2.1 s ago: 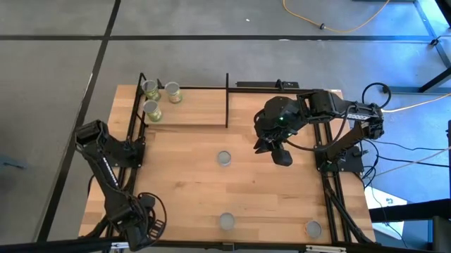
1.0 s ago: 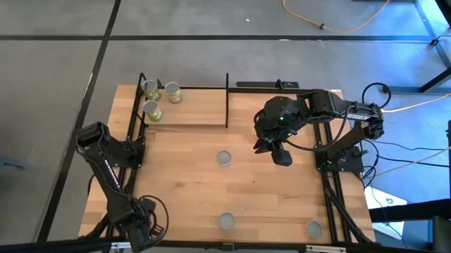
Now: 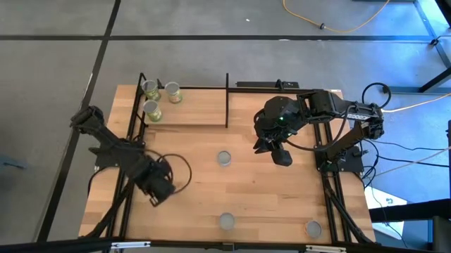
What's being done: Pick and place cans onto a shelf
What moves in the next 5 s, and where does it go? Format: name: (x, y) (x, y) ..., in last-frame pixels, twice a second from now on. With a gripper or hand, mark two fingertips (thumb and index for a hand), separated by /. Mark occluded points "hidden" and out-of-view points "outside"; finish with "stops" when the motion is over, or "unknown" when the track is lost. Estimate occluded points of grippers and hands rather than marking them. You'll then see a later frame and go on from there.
red-labelled can: (155, 198) (165, 165) (170, 142) (175, 118) (174, 111) stops
robot's left gripper: (148, 189)/(148, 189) (162, 163)/(162, 163) (175, 131)/(175, 131) (174, 115)/(174, 115) (175, 114)/(175, 114) (174, 112)/(174, 112) (174, 111)/(174, 112) (178, 104)/(179, 106) (197, 116)/(197, 117) (196, 153)/(196, 155) (189, 169)/(189, 171)
robot's right gripper: (255, 154)/(254, 150) (255, 154)/(254, 150) (255, 154)/(254, 150) (255, 154)/(254, 150) (255, 154)/(254, 150) (255, 154)/(254, 150) (255, 154)/(254, 150) (255, 154)/(254, 150) (268, 141)/(269, 137) (278, 157)/(278, 153) (258, 184)/(256, 181)

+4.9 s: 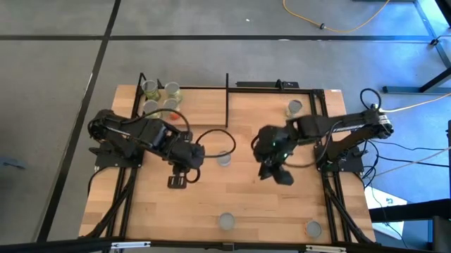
robot's left gripper: (191, 166)/(190, 168) (187, 177)/(186, 179) (191, 174)/(191, 176) (187, 180)/(186, 183) stops
robot's right gripper: (261, 180)/(259, 177) (249, 195)/(248, 191) (240, 205)/(239, 202) (230, 215)/(229, 212) (230, 215)/(230, 212) (229, 214)/(230, 210) (229, 214)/(230, 211) (230, 216)/(230, 212) (229, 216)/(229, 213) (228, 217)/(228, 214) (227, 210)/(227, 210)

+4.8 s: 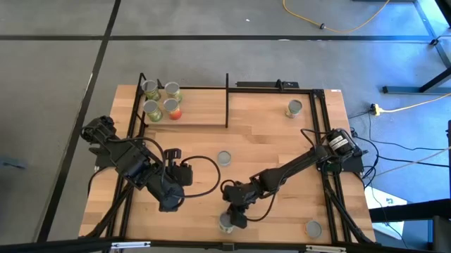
white-labelled can: (226, 223) (219, 203) (209, 156) (202, 110) (201, 110) (203, 114) (203, 113) (203, 113) (203, 113) (203, 113) hidden
robot's left gripper: (185, 182)/(185, 184) (184, 181)/(184, 183) (179, 177)/(178, 179) (180, 156)/(180, 158) (185, 142)/(185, 145) (186, 139)/(186, 141) (186, 139)/(186, 141) (188, 124)/(189, 126) (198, 122)/(198, 122) (204, 125)/(204, 125) (205, 118)/(205, 118)
robot's right gripper: (227, 214)/(227, 213) (219, 199)/(219, 198) (211, 145)/(211, 145) (205, 99)/(205, 99) (204, 104)/(204, 103) (204, 104)/(204, 103) (202, 102)/(203, 100) (208, 86)/(208, 86) (240, 67)/(240, 66) (248, 67)/(248, 66) (248, 66)/(248, 66)

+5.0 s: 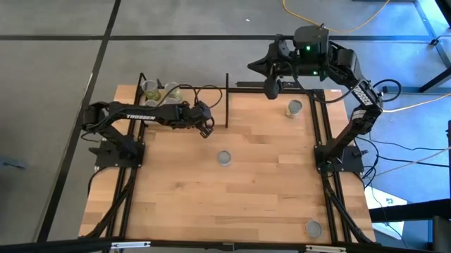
robot's left gripper: (205, 118)/(205, 118) (198, 108)/(198, 108) (206, 107)/(206, 107) (202, 103)/(202, 103) (197, 97)/(197, 97) (210, 99)/(210, 99) (216, 97)/(216, 97) (213, 101)/(213, 101) stops
robot's right gripper: (248, 66)/(248, 66) (248, 67)/(248, 67) (247, 69)/(247, 69) (242, 72)/(243, 71) (242, 72)/(243, 71) (266, 70)/(266, 70) (282, 75)/(282, 75) (295, 106)/(295, 106) (289, 110)/(292, 108) stops

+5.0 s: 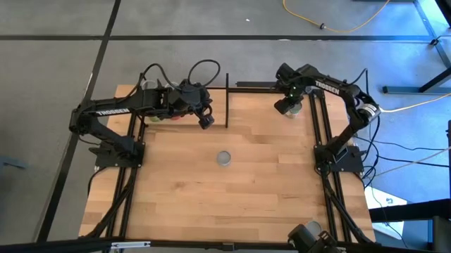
cream-labelled can: (294, 109) (294, 109) (289, 98) (267, 93) (234, 112) (208, 144) (205, 158) (205, 162) (205, 164) stops
human hand: outside outside outside outside outside outside outside outside (54, 98)/(58, 104) (103, 16)/(109, 22) (64, 12)/(68, 19)
robot's left gripper: (212, 100)/(212, 100) (212, 100)/(212, 100) (212, 100)/(212, 100) (205, 101)/(205, 101) (192, 103)/(192, 103) (186, 108)/(186, 108) (186, 108)/(186, 108) (186, 108)/(186, 108) (186, 108)/(186, 108) (184, 109)/(184, 109) (183, 110)/(183, 110)
robot's right gripper: (288, 108)/(291, 105) (289, 109)/(291, 107) (290, 102)/(291, 102) (271, 91)/(271, 91) (241, 118)/(241, 117) (218, 150)/(218, 149) (212, 160)/(212, 159) (212, 164)/(212, 163) (211, 164)/(210, 162) (207, 162)/(207, 162) (206, 163)/(205, 161)

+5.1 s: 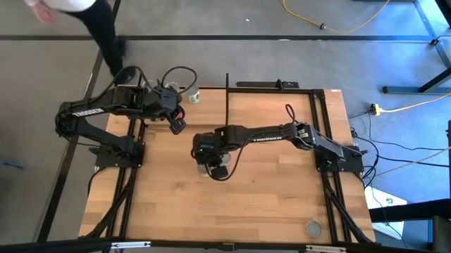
robot's left gripper: (183, 110)/(183, 110) (182, 136)/(182, 136) (186, 152)/(186, 154) (201, 167)/(200, 169) (204, 176)/(203, 178) (204, 172)/(203, 174) (202, 172)/(201, 174) (203, 173)/(202, 173) (206, 152)/(206, 152) (201, 120)/(201, 120) (200, 114)/(200, 114)
robot's right gripper: (206, 163)/(206, 160) (213, 155)/(212, 152) (234, 139)/(234, 136) (257, 119)/(257, 115) (262, 114)/(262, 110) stops

